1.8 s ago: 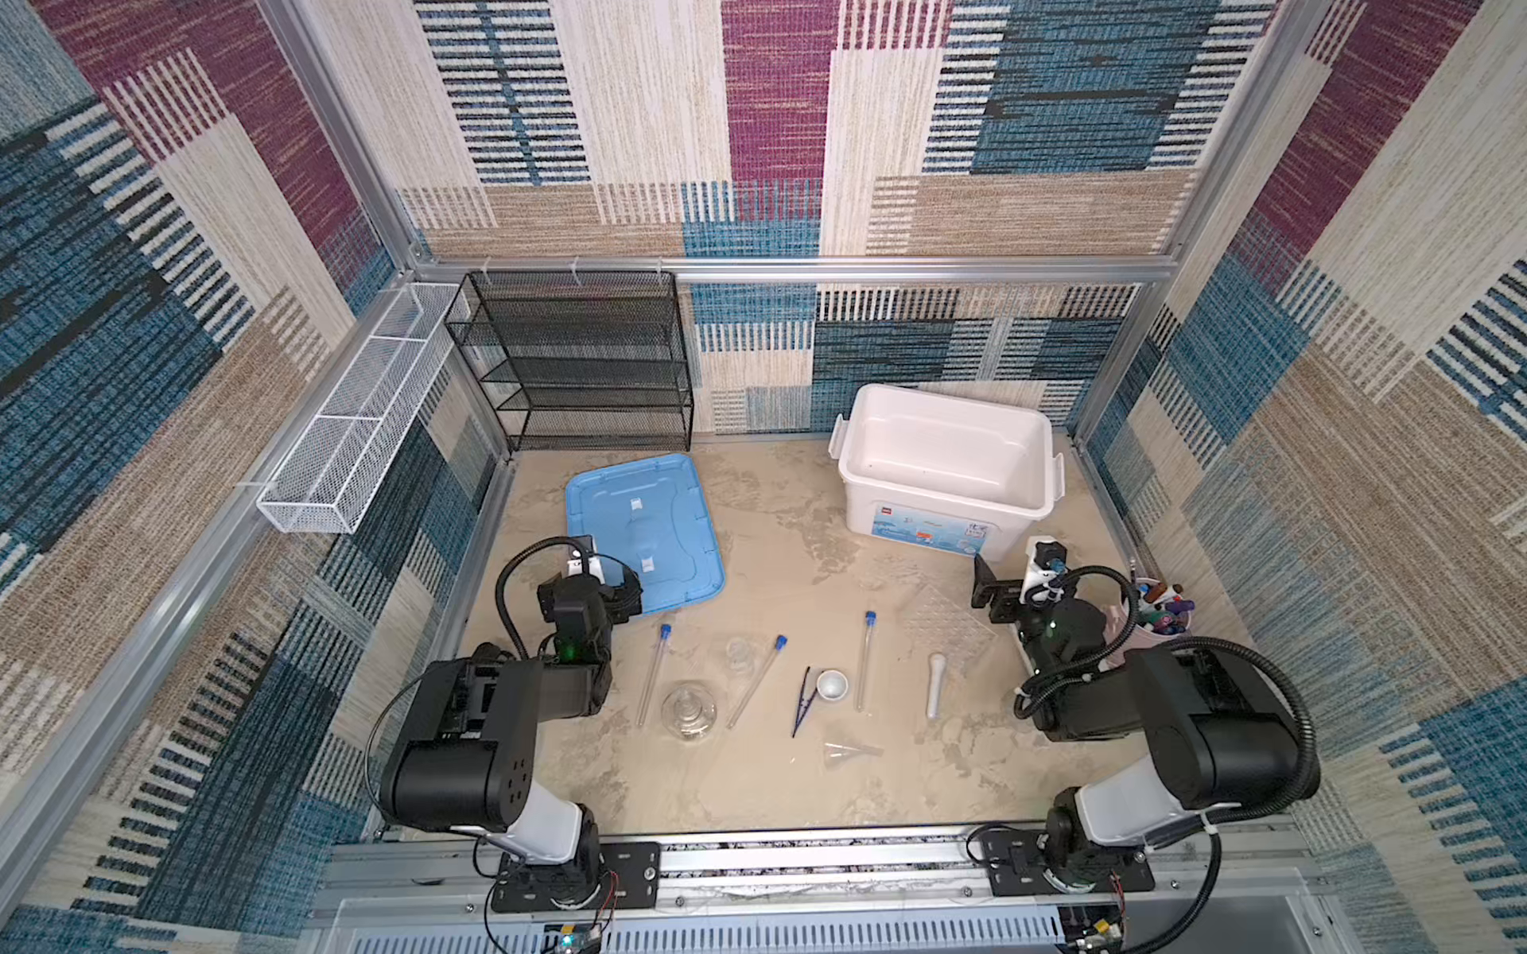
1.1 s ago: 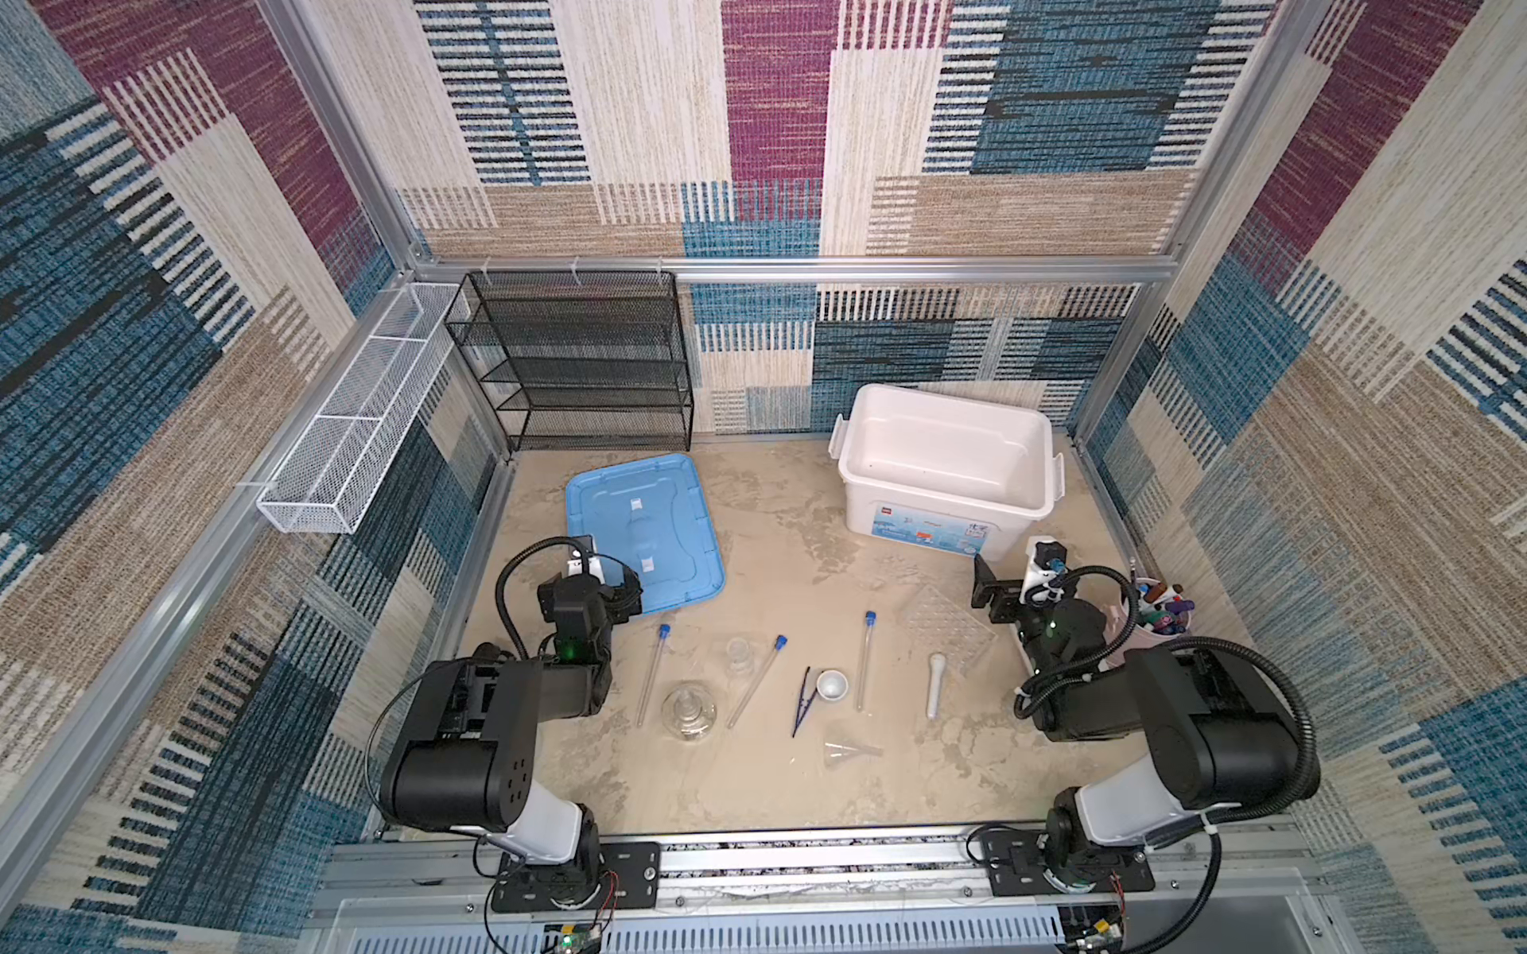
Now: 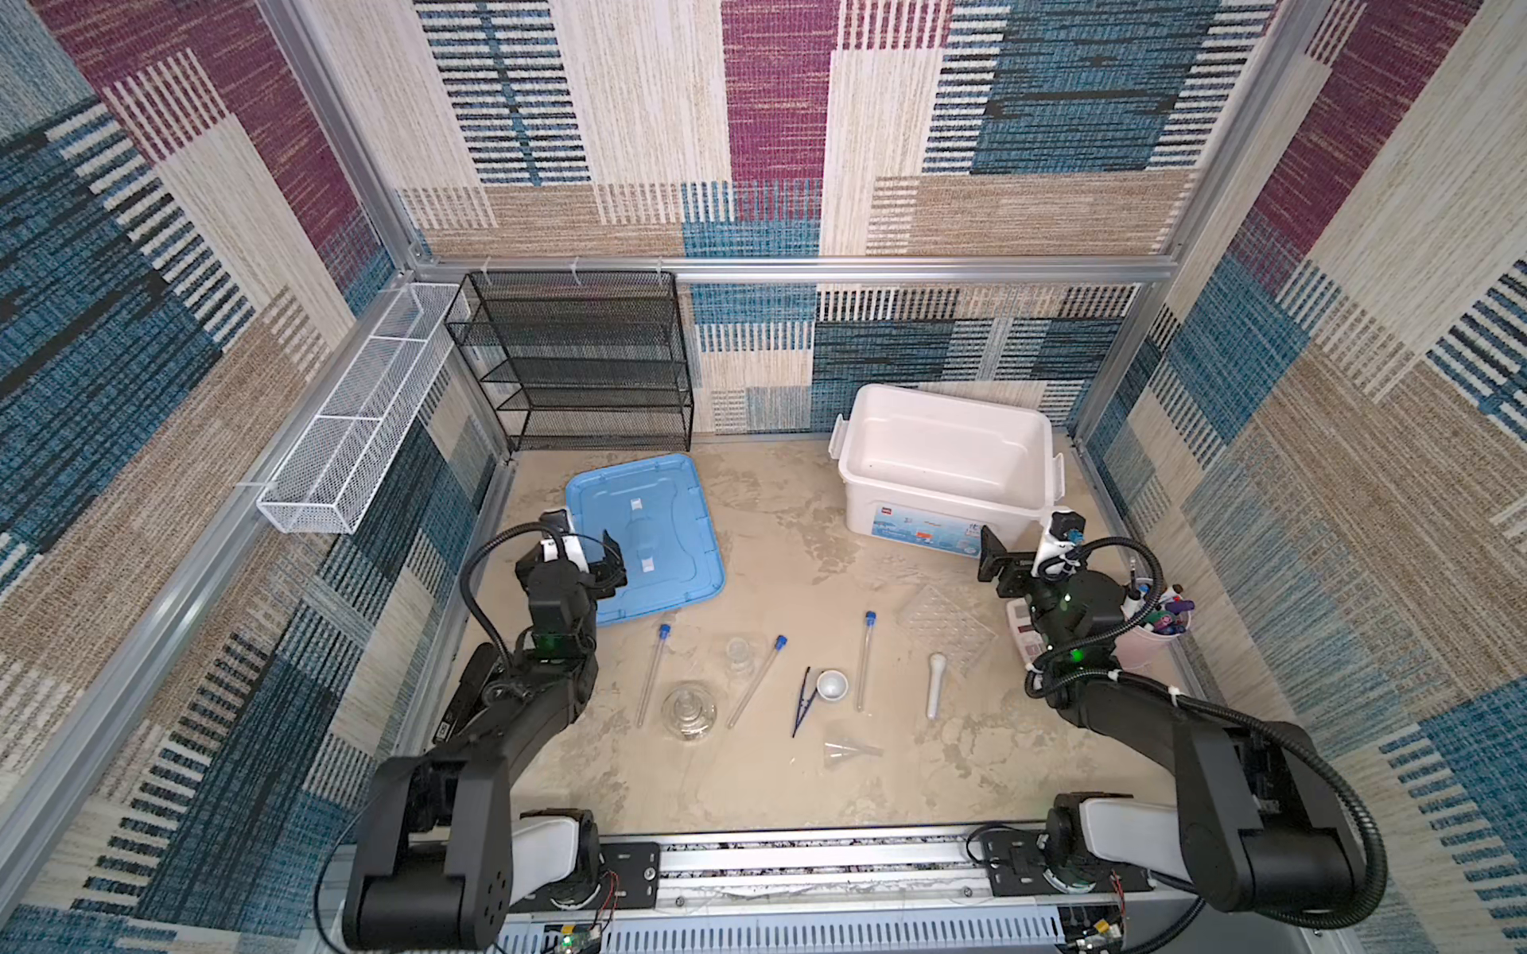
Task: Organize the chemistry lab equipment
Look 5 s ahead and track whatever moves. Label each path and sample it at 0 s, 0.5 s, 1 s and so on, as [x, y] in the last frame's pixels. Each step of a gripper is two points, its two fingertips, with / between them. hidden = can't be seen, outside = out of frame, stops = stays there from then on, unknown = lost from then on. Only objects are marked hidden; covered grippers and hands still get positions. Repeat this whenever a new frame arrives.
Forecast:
robot's left gripper: [545, 549]/[605, 538] [564, 557]/[623, 544] [642, 588]/[695, 591] [702, 625]/[753, 644] [610, 648]/[665, 643] [618, 677]/[658, 666] [632, 679]/[666, 669] [639, 677]/[668, 669] [651, 675]/[668, 670] stops
robot's right gripper: [985, 528]/[1046, 527] [962, 542]/[1004, 542] [931, 567]/[966, 564] [929, 571]/[963, 567] [925, 578]/[958, 573] [926, 575]/[962, 573] [926, 585]/[968, 588] [921, 586]/[969, 589] [919, 600]/[968, 600] stops

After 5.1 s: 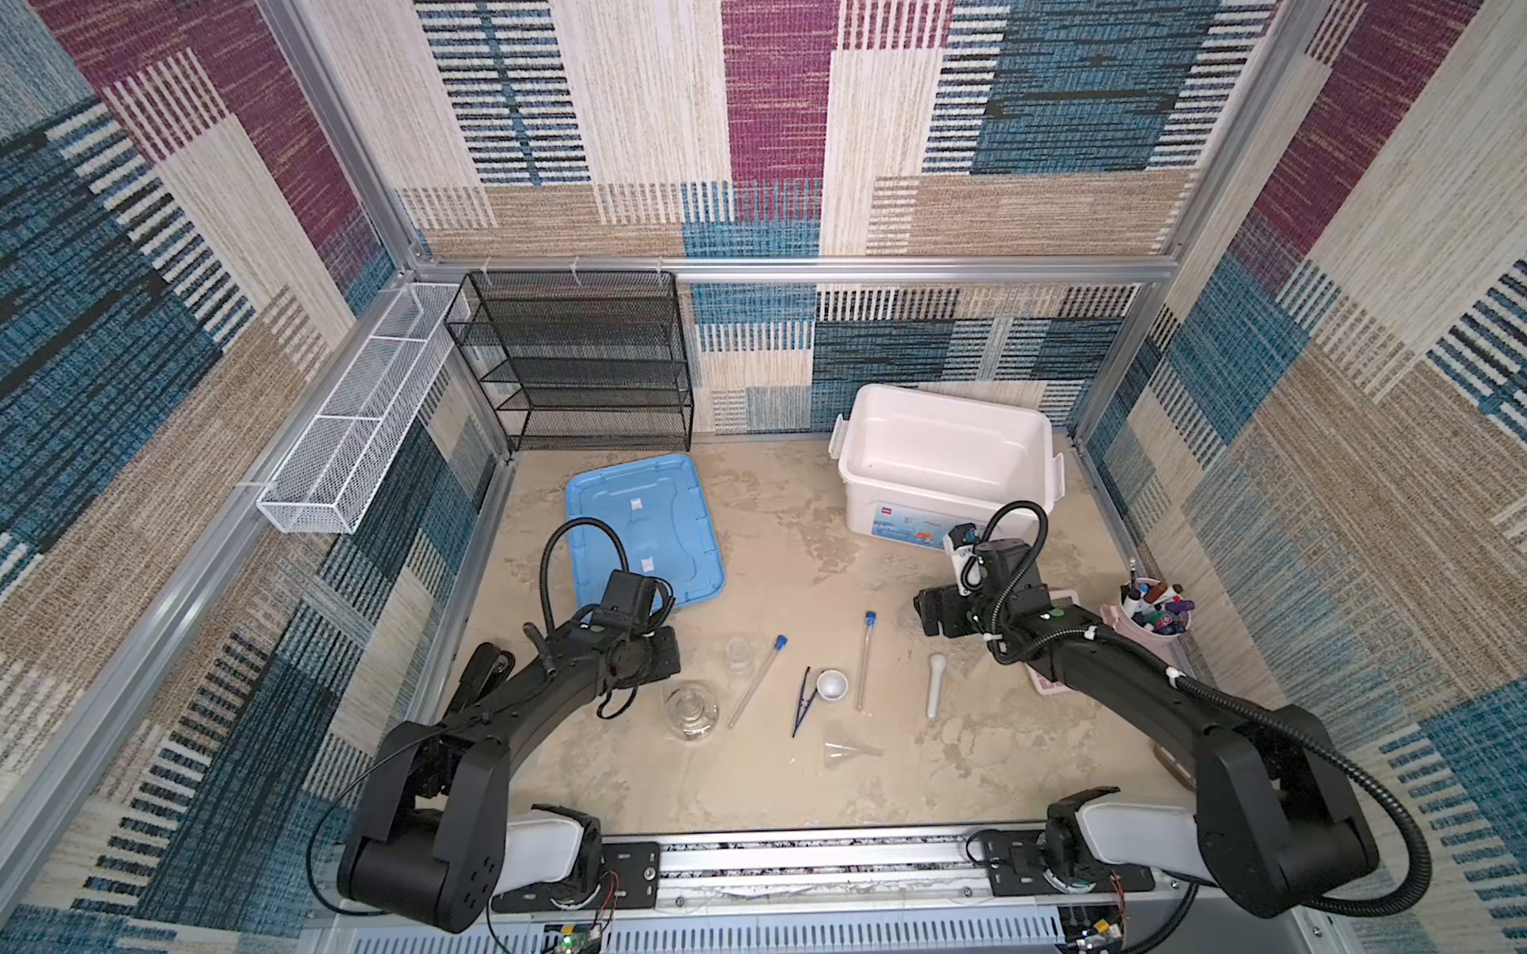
test tube with blue cap: [654, 673] [651, 619] [691, 588] [780, 596] [820, 605] [827, 608] [829, 608] [869, 596] [935, 582] stops
robot's left gripper: [659, 663]/[667, 661] [646, 620]/[655, 619] [690, 582]/[698, 582] [789, 598]/[797, 602] [827, 611]/[834, 615] [836, 612]/[843, 617] [841, 617]/[847, 621] [833, 609]/[857, 624] [801, 612]/[841, 634] [805, 620]/[845, 640] [809, 625]/[847, 645]
robot's right gripper: [915, 602]/[968, 592] [897, 582]/[943, 574] [881, 570]/[912, 563] [868, 573]/[887, 565] [851, 581]/[864, 574] [845, 582]/[854, 578] [847, 581]/[851, 579] [857, 574]/[862, 573] [921, 558]/[930, 557] [944, 556]/[954, 555] [933, 558]/[943, 557]

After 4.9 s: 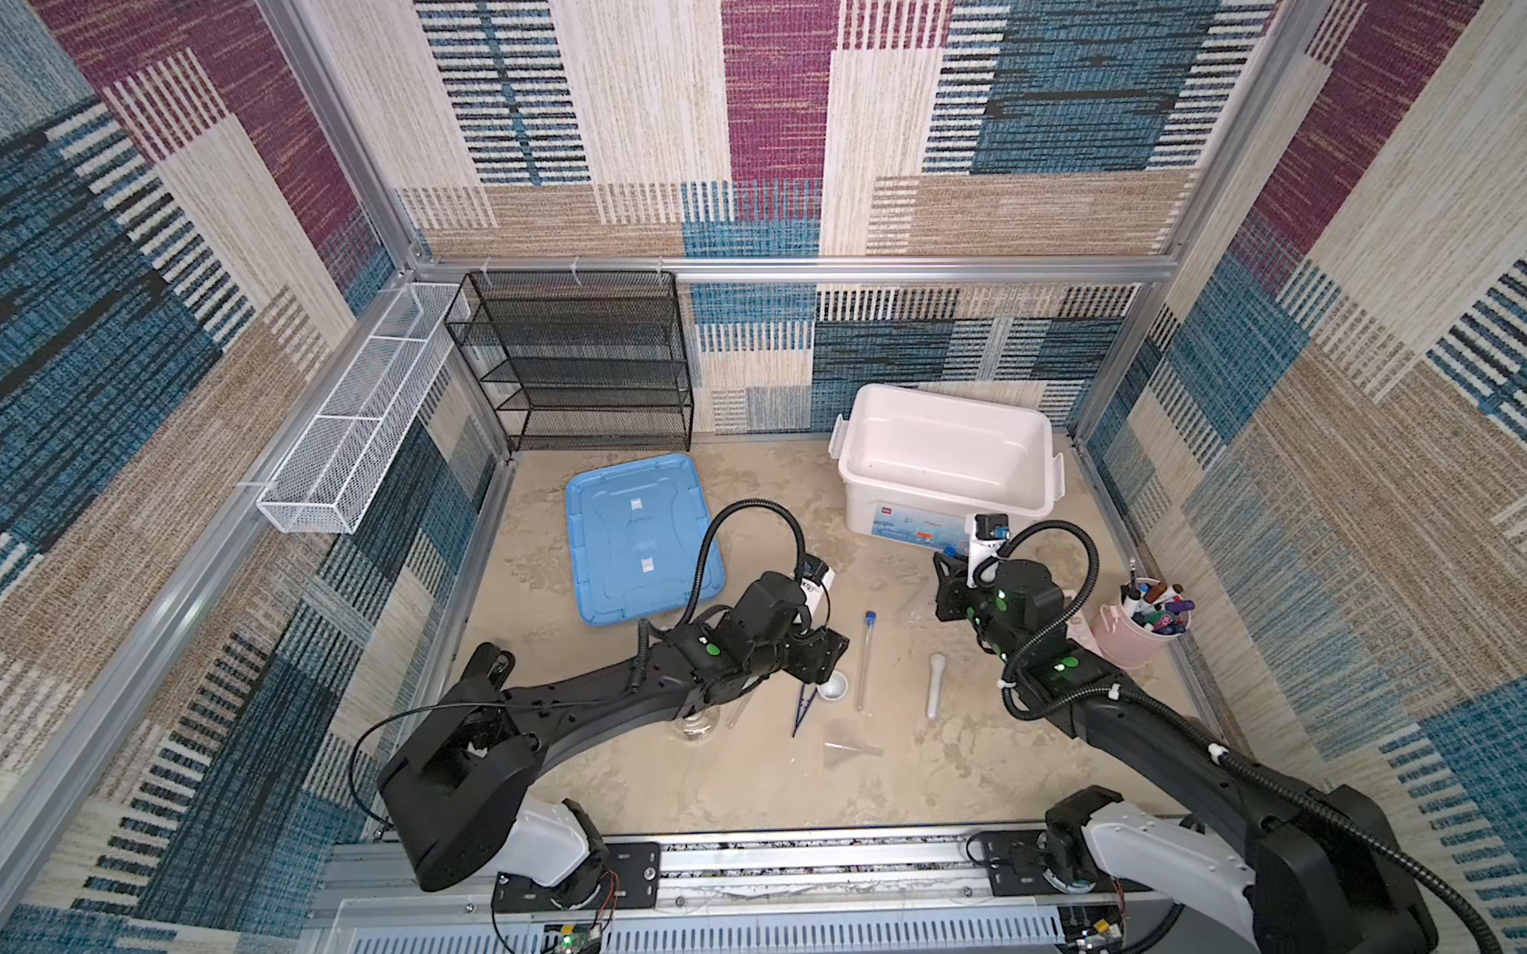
robot's left gripper: [809, 624]/[847, 644] [808, 627]/[846, 646] [808, 629]/[846, 647] [810, 633]/[847, 651] [811, 634]/[848, 651] [824, 637]/[860, 653] [837, 644]/[868, 659] [849, 646]/[872, 657] [858, 655]/[876, 664] stops
robot's right gripper: [935, 557]/[945, 556] [926, 561]/[936, 559] [920, 565]/[930, 562] [921, 562]/[932, 560] [925, 557]/[936, 555] [927, 558]/[940, 557] [920, 562]/[947, 559] [919, 553]/[974, 550] [941, 551]/[1002, 553] [965, 549]/[1028, 557] [969, 554]/[1032, 563]

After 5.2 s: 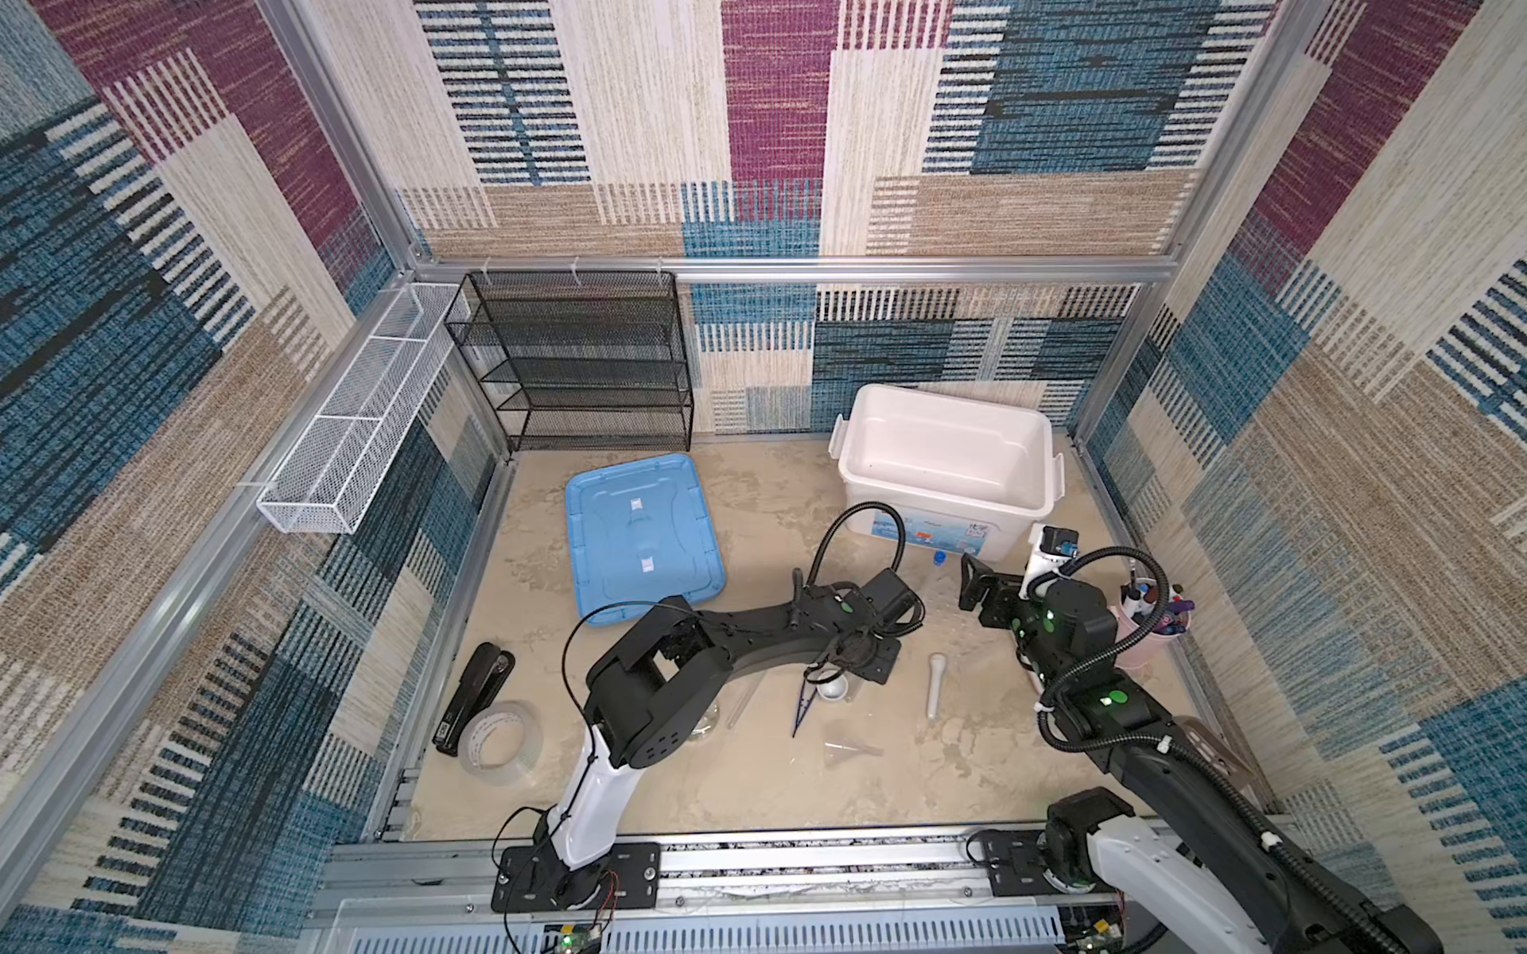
test tube with blue cap: [864, 658] [868, 639] [874, 629] [880, 624] [882, 625] [883, 625] [889, 623] [907, 615] [953, 605] [973, 603] [977, 601]
robot's left gripper: [870, 660]/[877, 664] [867, 651]/[875, 654] [867, 638]/[875, 642] [872, 636]/[880, 641] [877, 638]/[884, 643] [877, 638]/[885, 643] [881, 638]/[889, 644] [858, 632]/[894, 658] [825, 621]/[876, 650] [784, 625]/[839, 644] [751, 637]/[807, 650]
robot's right gripper: [965, 557]/[1026, 565] [951, 564]/[1003, 566] [923, 576]/[959, 576] [893, 596]/[918, 596] [883, 598]/[899, 598] [884, 600]/[894, 599] [889, 600]/[895, 600] [900, 593]/[907, 593] [945, 579]/[953, 579] [971, 572]/[981, 573] [970, 568]/[981, 569]

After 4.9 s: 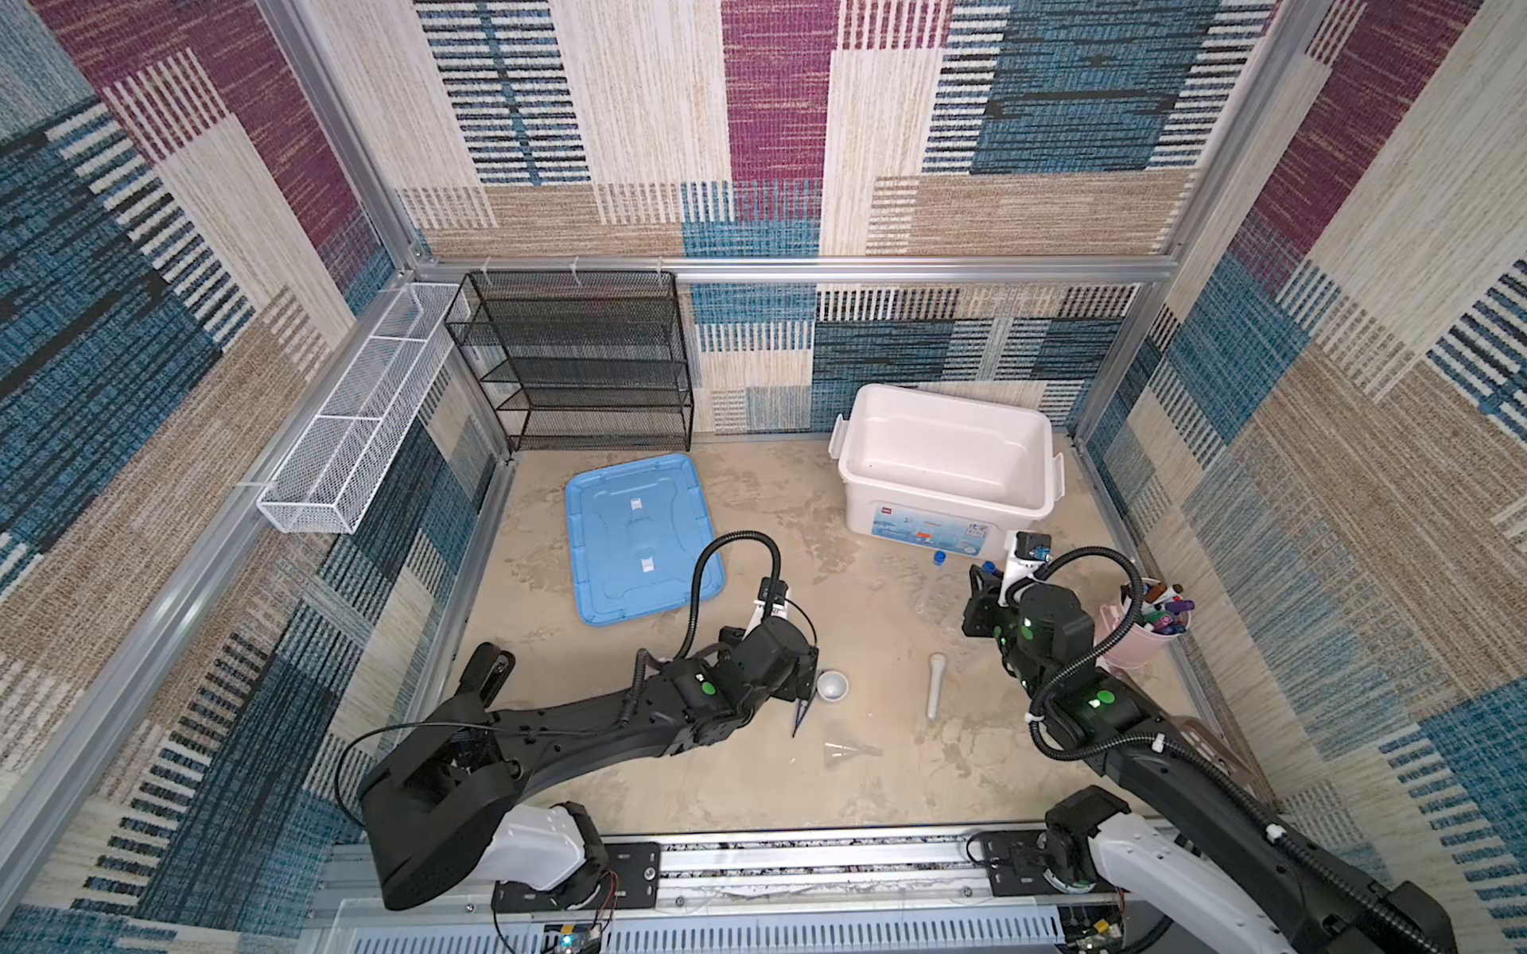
robot's left gripper: [755, 637]/[811, 650] [735, 637]/[792, 646] [736, 635]/[792, 644] [749, 640]/[802, 650] [754, 641]/[806, 652] [757, 642]/[808, 652] [753, 645]/[800, 654] [753, 659]/[784, 666] [756, 672]/[779, 678] [770, 669]/[781, 672] [775, 669]/[784, 672]
robot's right gripper: [972, 569]/[983, 570] [965, 569]/[976, 570] [962, 570]/[973, 570] [962, 568]/[973, 569] [960, 573]/[971, 573] [957, 579]/[968, 578] [946, 579]/[977, 578] [942, 567]/[988, 567] stops

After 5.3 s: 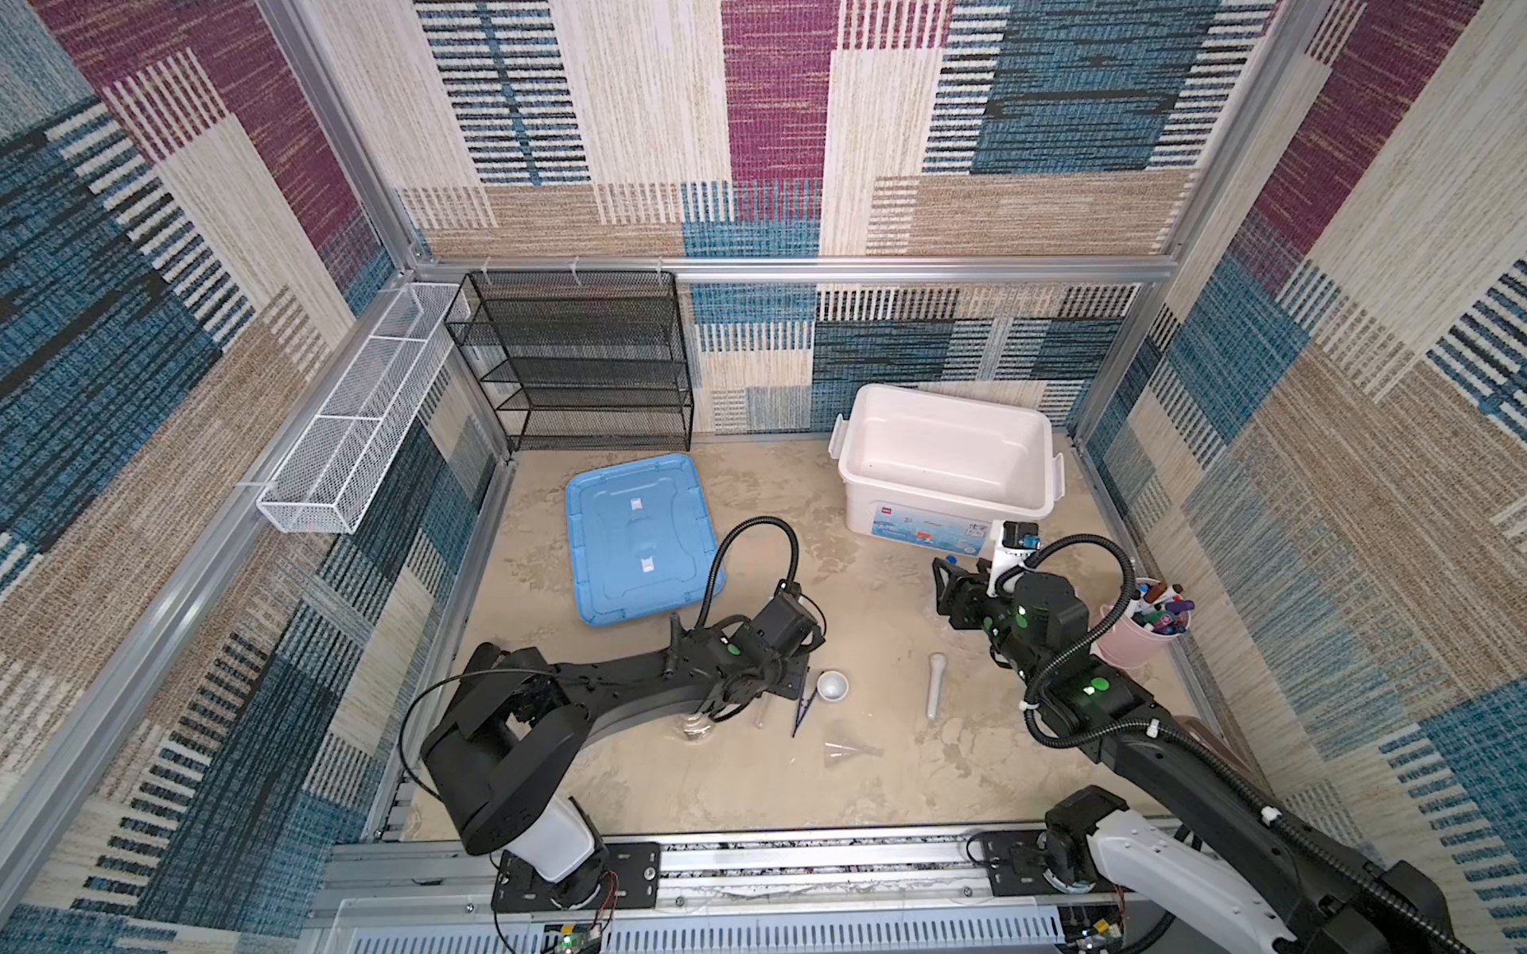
test tube with blue cap: hidden [791, 652] [810, 638] [816, 632] [816, 632] [817, 632] [827, 631] [863, 629] [927, 627] [975, 629] [983, 634]
robot's left gripper: [781, 660]/[790, 663] [794, 638]/[802, 642] [816, 627]/[824, 632] [826, 626]/[834, 631] [828, 626]/[836, 632] [829, 626]/[837, 632] [829, 622]/[839, 629] [783, 615]/[830, 644] [764, 615]/[818, 643] stops
robot's right gripper: [935, 562]/[977, 563] [905, 567]/[939, 563] [863, 586]/[890, 578] [842, 594]/[860, 587] [831, 601]/[842, 596] [831, 602]/[837, 599] [834, 600]/[839, 598] [871, 589]/[878, 587] [937, 587]/[946, 587] [978, 591]/[989, 593] [994, 591]/[1006, 593]

